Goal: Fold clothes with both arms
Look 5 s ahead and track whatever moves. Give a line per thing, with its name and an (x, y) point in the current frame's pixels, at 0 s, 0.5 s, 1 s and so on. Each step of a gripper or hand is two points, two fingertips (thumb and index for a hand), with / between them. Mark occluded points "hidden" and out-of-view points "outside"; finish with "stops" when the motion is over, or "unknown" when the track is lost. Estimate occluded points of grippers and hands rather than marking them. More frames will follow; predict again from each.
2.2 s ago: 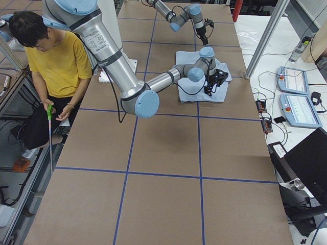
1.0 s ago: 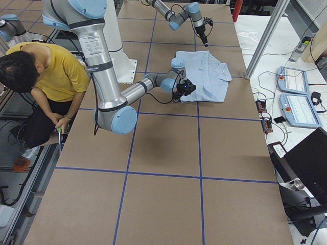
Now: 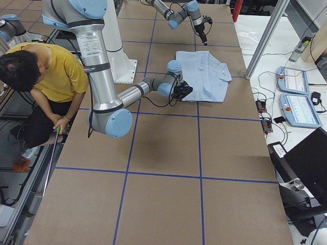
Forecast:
light blue shirt: (202, 77) (191, 80) (180, 82) (170, 83) (167, 84) (165, 85) (165, 85) (165, 85) (165, 85) (170, 82) (176, 78)
green-handled reacher stick: (52, 160) hidden hidden hidden hidden hidden (65, 133) stops
hand on the right: (55, 128)/(59, 133) outside outside outside outside outside (61, 131)/(66, 135) stops
robot's left gripper: (203, 43)/(205, 46) (202, 42)/(205, 44) (195, 42)/(197, 44) (189, 45)/(191, 47) (179, 51)/(182, 53) (171, 54)/(175, 56) (166, 56)/(171, 59) (166, 57)/(170, 59) (169, 57)/(170, 58) (175, 55)/(175, 55) (193, 53)/(193, 53)
robot's right gripper: (181, 99)/(181, 99) (165, 93)/(165, 93) (141, 80)/(141, 80) (130, 78)/(130, 78) (127, 78)/(122, 82) (149, 76)/(138, 84) (180, 78)/(170, 85) (184, 79)/(174, 86) (185, 81)/(175, 89) stops

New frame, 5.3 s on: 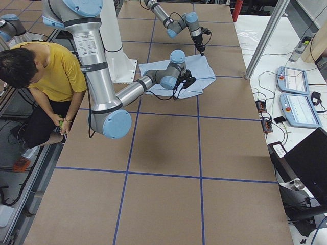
robot's left gripper: (204, 56)/(204, 56) (211, 59)/(212, 59) (210, 56)/(213, 56) (208, 51)/(212, 52) (209, 46)/(213, 46) (210, 46)/(213, 46) (210, 44)/(213, 44) (209, 43)/(212, 42) stops
robot's right gripper: (186, 81)/(177, 89) (187, 78)/(177, 86) (180, 72)/(173, 81) (166, 70)/(163, 79) (159, 74)/(160, 81) (157, 79)/(159, 85) (160, 88)/(162, 94) (160, 92)/(162, 99) (160, 85)/(159, 93) (156, 74)/(151, 82) (155, 67)/(147, 75)

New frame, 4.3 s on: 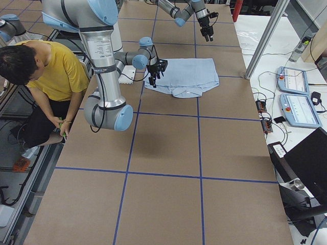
robot's left gripper: (207, 42)/(211, 41) (207, 42)/(211, 42) (207, 42)/(211, 42) (207, 42)/(211, 42) (207, 42)/(211, 42) (207, 42)/(211, 41) (207, 41)/(211, 41) (207, 41)/(211, 41) (207, 40)/(211, 40) (201, 39)/(205, 38) (175, 45)/(180, 45)
robot's right gripper: (158, 78)/(154, 86) (155, 69)/(147, 77) (153, 69)/(144, 75) (150, 72)/(140, 78) (150, 74)/(140, 80) (152, 77)/(142, 83) (151, 79)/(141, 84) (150, 80)/(143, 84) (147, 81)/(147, 81) stops

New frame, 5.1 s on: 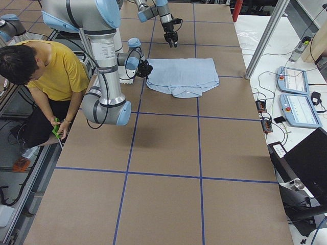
green-handled reacher stick: (58, 134) (55, 136) (53, 138) (52, 138) (55, 136) (59, 133) stops
hand on the left: (59, 123)/(55, 127) (57, 124)/(51, 127) (54, 125)/(48, 127) (53, 125)/(47, 127) (56, 124)/(50, 127) (60, 122)/(56, 126) stops
hand on the right: (57, 133)/(61, 139) (56, 132)/(58, 138) (54, 131)/(56, 138) (54, 130)/(55, 137) (55, 131)/(57, 137) (58, 134)/(62, 137) stops
robot's left gripper: (169, 49)/(174, 49) (161, 55)/(165, 56) (155, 58)/(159, 59) (153, 58)/(157, 59) (150, 59)/(154, 61) (148, 60)/(151, 61) (148, 61)/(149, 61) (148, 59)/(148, 59) (146, 49)/(146, 49) (151, 42)/(151, 42) (172, 42)/(172, 42)
robot's right gripper: (147, 79)/(147, 79) (148, 80)/(148, 80) (148, 80)/(148, 80) (148, 80)/(148, 80) (148, 80)/(148, 80) (148, 80)/(148, 80) (148, 80)/(148, 80) (147, 79)/(147, 79) (144, 68)/(144, 68) (154, 59)/(154, 59) (175, 63)/(175, 63)

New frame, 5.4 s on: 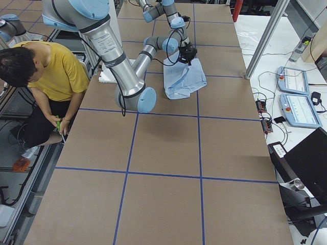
robot's left gripper: (181, 46)/(181, 46) (194, 50)/(194, 50) (199, 54)/(199, 54) (200, 50)/(204, 51) (201, 45)/(203, 47) (200, 23)/(199, 27) (202, 0)/(198, 6) outside/(191, 2) stops
robot's right gripper: (189, 65)/(189, 66) (201, 70)/(201, 70) (205, 75)/(203, 76) (210, 76)/(202, 82) (214, 89)/(206, 97) (216, 115)/(211, 127) (204, 146)/(204, 162) (193, 160)/(194, 177) (187, 147)/(187, 164) (184, 147)/(184, 164) (184, 148)/(183, 165)

